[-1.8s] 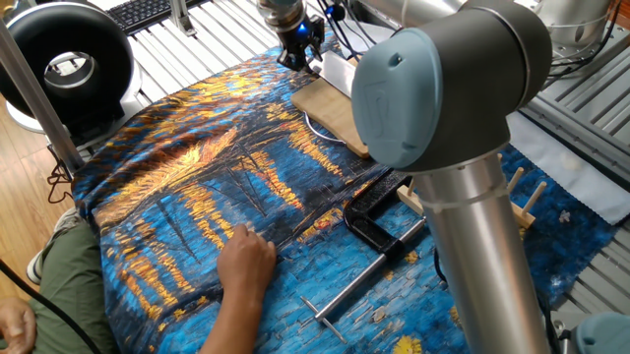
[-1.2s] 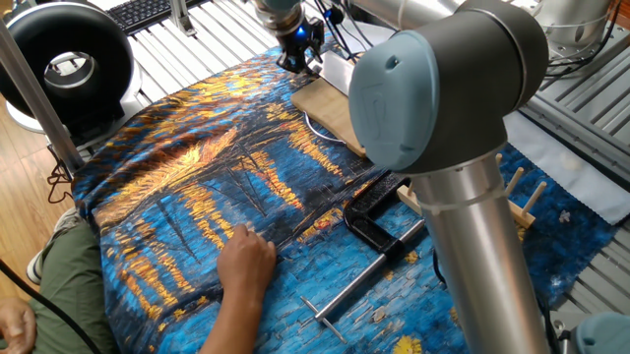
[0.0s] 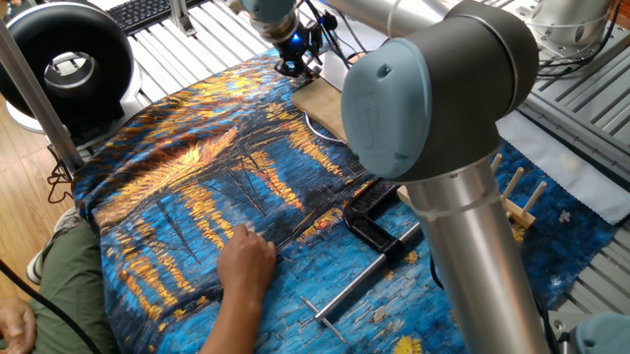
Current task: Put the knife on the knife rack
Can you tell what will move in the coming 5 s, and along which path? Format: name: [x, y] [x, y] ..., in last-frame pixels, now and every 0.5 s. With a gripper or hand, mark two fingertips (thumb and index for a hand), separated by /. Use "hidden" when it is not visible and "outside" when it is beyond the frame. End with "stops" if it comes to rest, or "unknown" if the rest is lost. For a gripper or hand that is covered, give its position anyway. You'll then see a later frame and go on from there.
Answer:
steel cleaver knife: [334, 72] [334, 72] [333, 71] [332, 71] [331, 71] [330, 71] [330, 71] [330, 70] [331, 67] [336, 57] [341, 46]
gripper: [308, 75]/[318, 63] [310, 72]/[319, 60] [309, 72]/[319, 59] [310, 72]/[319, 58] [310, 73]/[319, 59] [311, 73]/[320, 59] [313, 71]/[322, 58] [314, 70]/[321, 58] [315, 67]/[319, 61] [317, 60]/[318, 60] [324, 42]/[324, 42]

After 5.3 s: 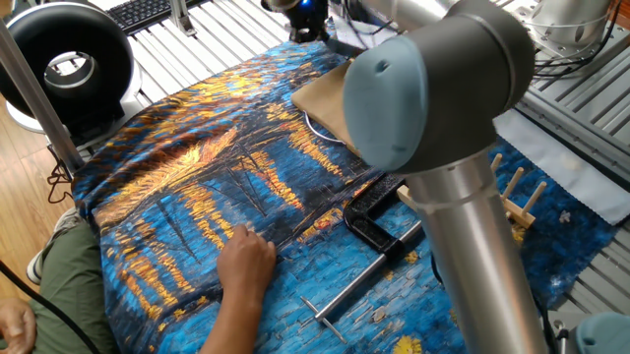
steel cleaver knife: [344, 40] [341, 40] [330, 47] [320, 53] [308, 60] [304, 65] [299, 68] [293, 71] [295, 71] [306, 70] [324, 70]
gripper: [327, 35]/[327, 35] [326, 34]/[326, 34] [314, 40]/[314, 39] [300, 40]/[301, 40] [290, 45]/[290, 45] [284, 47]/[284, 47] [271, 44]/[271, 44] [265, 51]/[265, 51] [280, 52]/[280, 52] [284, 48]/[284, 48] [306, 48]/[306, 48]

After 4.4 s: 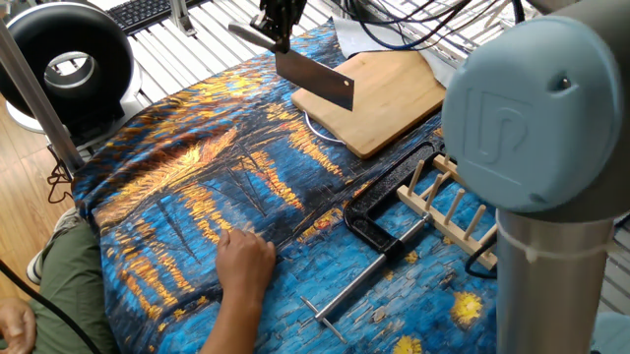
steel cleaver knife: [302, 70] [320, 70] [346, 73] [368, 77] [392, 80] [432, 87] [440, 92] [423, 97] [414, 110] [411, 121] [417, 131]
gripper: [284, 50]/[284, 50] [292, 48]/[293, 47] [330, 50]/[330, 50] [346, 57]/[346, 56] [361, 60]/[361, 60] [403, 70]/[404, 70] [425, 80]/[425, 80] [411, 91]/[411, 90] [414, 101]/[414, 100] [415, 112]/[415, 112] [421, 119]/[421, 119]

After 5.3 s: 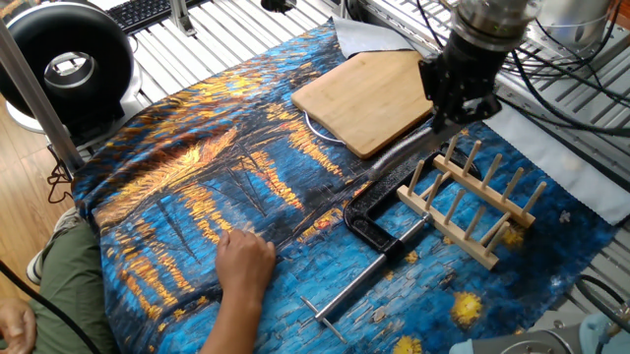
steel cleaver knife: [427, 141] [432, 149] [427, 154] [424, 160] [421, 166] [418, 169] [424, 175] [436, 182] [430, 186] [422, 192] [420, 190]
gripper: [436, 130]/[435, 129] [442, 138]/[442, 138] [437, 144]/[437, 144] [435, 149]/[434, 149] [430, 156]/[430, 155] [426, 159]/[426, 159] [426, 159]/[426, 159] [444, 171]/[443, 170] [433, 181]/[433, 181] [427, 185]/[427, 185] [438, 185]/[426, 171]

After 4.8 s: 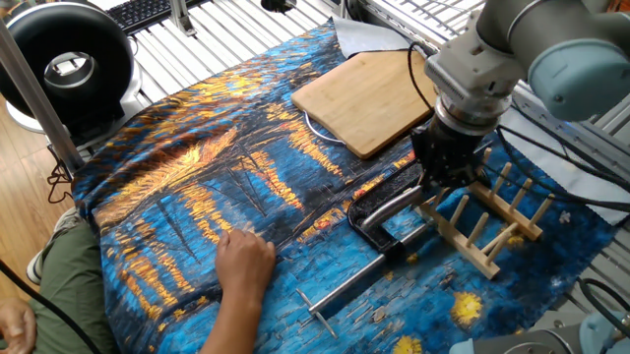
steel cleaver knife: [418, 194] [421, 184] [421, 178] [421, 185] stops
wooden peg rack: [478, 210] [479, 210] [481, 211] [481, 217] [482, 219] [482, 220] [482, 222] [482, 223] [480, 225] [477, 226] [474, 227]
black C-clamp: [390, 219] [390, 217] [392, 214] [390, 218] [390, 218] [389, 219] [389, 221] [389, 222] [386, 224] [382, 226] [380, 227]
hand on the left: [30, 319]/[24, 346] [30, 319]/[24, 346] [31, 318]/[24, 346] [32, 318]/[25, 344] [33, 318]/[26, 344] [33, 318]/[26, 344] [34, 318]/[28, 343] [34, 318]/[28, 343] [37, 317]/[30, 341] [39, 316]/[32, 339] [40, 316]/[34, 337]
hand on the right: [224, 232]/[237, 229] [224, 232]/[237, 229] [240, 238]/[254, 235] [321, 269]/[340, 265] [336, 275]/[357, 270] [336, 274]/[356, 269] [336, 275]/[356, 271] [336, 277]/[354, 273] [362, 250]/[383, 249] [388, 222]/[411, 225] [408, 200]/[434, 206]
gripper: [430, 184]/[427, 181] [443, 185]/[425, 164] [448, 185]/[430, 165] [442, 190]/[431, 175] [443, 191]/[430, 173] [444, 190]/[432, 172] [441, 192]/[431, 177] [443, 192]/[433, 176] [448, 190]/[438, 173] [462, 180]/[454, 164] [469, 145]/[469, 137]

